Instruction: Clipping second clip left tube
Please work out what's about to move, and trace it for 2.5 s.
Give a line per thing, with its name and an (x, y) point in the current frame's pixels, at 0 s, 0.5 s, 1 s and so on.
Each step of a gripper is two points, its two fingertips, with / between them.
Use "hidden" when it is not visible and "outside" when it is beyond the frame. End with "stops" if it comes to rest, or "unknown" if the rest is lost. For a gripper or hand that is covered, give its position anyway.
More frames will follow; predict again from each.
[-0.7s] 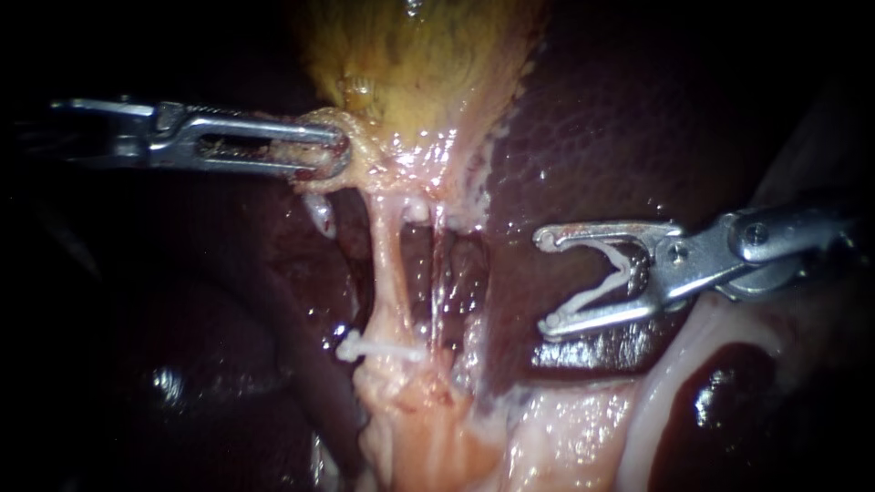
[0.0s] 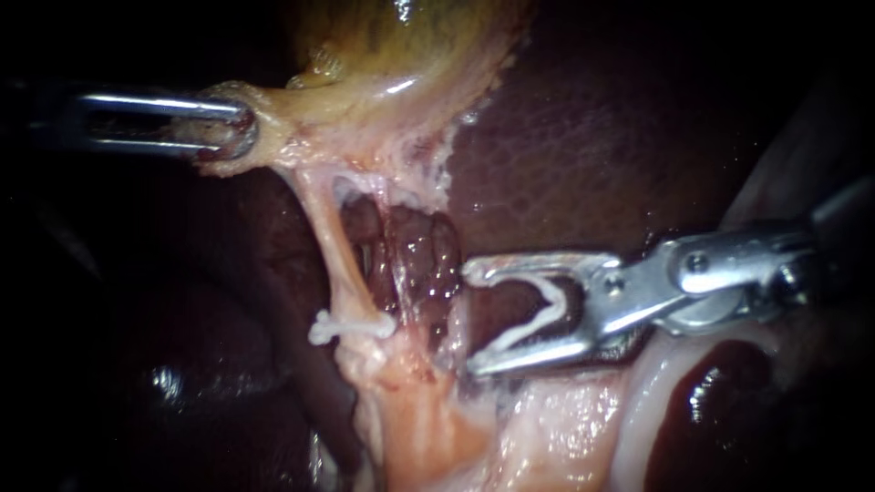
white surgical clip: (520, 309) (453, 296) (389, 305) (358, 336) (362, 344) (350, 336)
left gripper: (254, 120)/(249, 144) (259, 124)/(253, 147) (264, 126)/(257, 150) stops
right gripper: (463, 271)/(468, 368) (401, 260)/(399, 348) (337, 268)/(335, 354) (300, 301)/(304, 384) (302, 321)/(306, 379) (295, 325)/(297, 350)

